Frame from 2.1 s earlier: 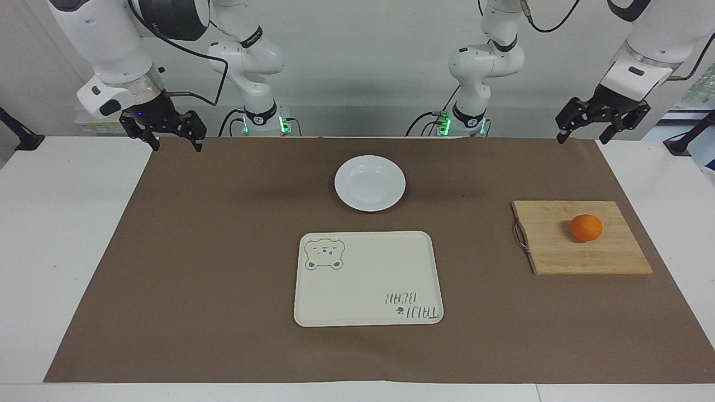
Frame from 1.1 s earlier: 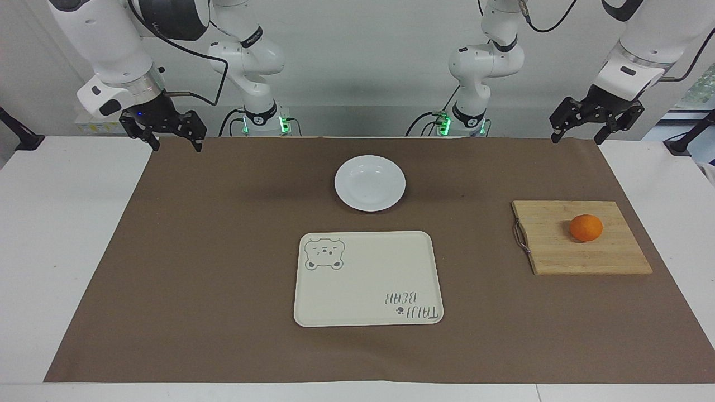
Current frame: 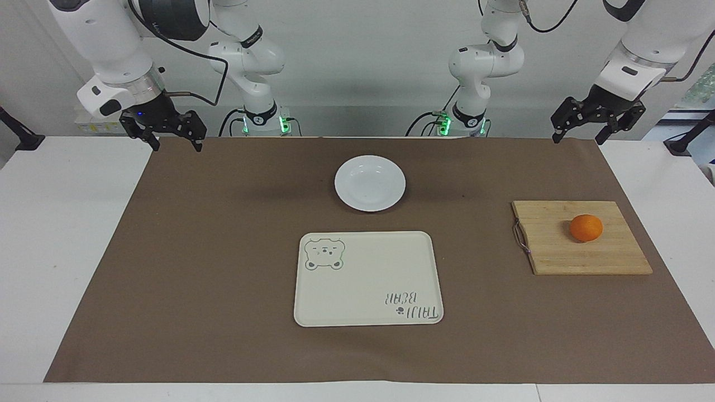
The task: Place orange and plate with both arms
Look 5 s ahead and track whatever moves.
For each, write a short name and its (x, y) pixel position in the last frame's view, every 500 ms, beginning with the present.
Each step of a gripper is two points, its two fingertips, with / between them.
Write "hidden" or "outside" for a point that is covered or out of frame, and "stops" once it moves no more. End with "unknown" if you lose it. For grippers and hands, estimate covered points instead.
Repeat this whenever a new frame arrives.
robot's left gripper: (558, 140)/(598, 141) (568, 140)/(607, 141) (590, 154)/(628, 157) (591, 180)/(627, 184) (587, 206)/(621, 211) (580, 216)/(611, 219) (577, 228)/(607, 230) (575, 230)/(604, 232) stops

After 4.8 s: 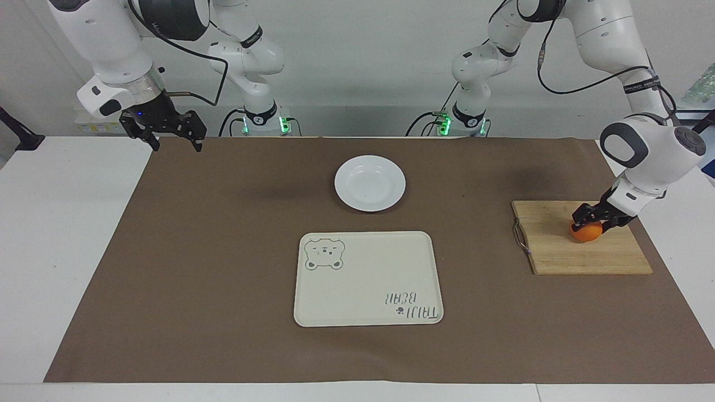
orange: (585, 228) (589, 222) (565, 212) (515, 202) (461, 194) (424, 182) (391, 171) (373, 167) (372, 181) (372, 182) (374, 186)
robot's left gripper: (576, 230)/(599, 232) (580, 229)/(605, 231) (563, 210)/(589, 215) (501, 202)/(527, 208) (441, 191)/(467, 198) (388, 172)/(413, 180) (361, 161)/(383, 170) (359, 170)/(382, 179) (359, 179)/(381, 187) (359, 180)/(381, 188) (360, 182)/(387, 191)
robot's right gripper: (159, 148)/(198, 148) (159, 148)/(198, 148) (159, 148)/(198, 148) (159, 148)/(198, 148) (159, 148)/(198, 148) (159, 148)/(198, 148) (159, 148)/(198, 148) (159, 148)/(199, 148) (161, 148)/(200, 148) (159, 148)/(199, 148) (181, 154)/(216, 149)

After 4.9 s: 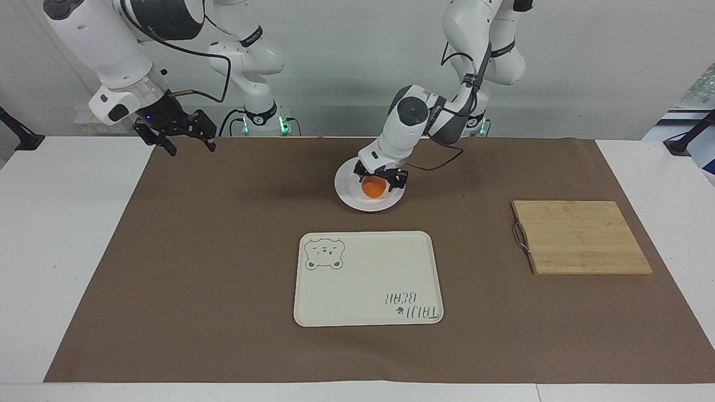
orange: (374, 186) (373, 186) (373, 185) (373, 184) (373, 184) (381, 184) (382, 185) (382, 203) (381, 233) (384, 269) (372, 279)
white plate: (370, 183) (370, 183) (370, 183) (370, 183) (370, 183) (375, 183) (378, 184) (372, 199) (366, 226) (369, 260) (372, 269)
robot's left gripper: (360, 182)/(387, 191) (381, 190)/(411, 198) (451, 181)/(489, 188) (526, 153)/(568, 159) (543, 128)/(585, 133) (542, 124)/(584, 129) (557, 127)/(599, 130) (565, 127)/(607, 130) stops
robot's right gripper: (175, 152)/(212, 149) (236, 184)/(263, 173) (276, 194)/(296, 180) (318, 195)/(337, 182) (331, 188)/(347, 178) (348, 182)/(351, 180) (350, 182)/(351, 181) (341, 190)/(343, 190) (335, 223)/(337, 223) (339, 252)/(341, 252) (338, 257)/(349, 256)

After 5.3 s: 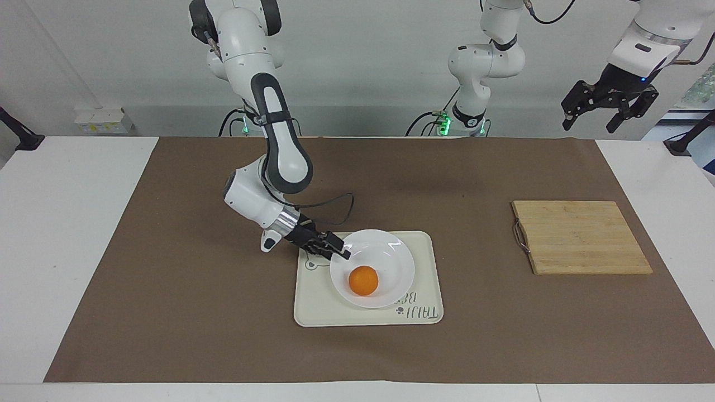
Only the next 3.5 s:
robot's right gripper: (320, 261)/(340, 258) (286, 268)/(313, 261) (223, 254)/(258, 245) (182, 227)/(221, 223) (164, 184)/(206, 183) (158, 152)/(199, 150) (159, 147)/(200, 145) (156, 142)/(197, 142)

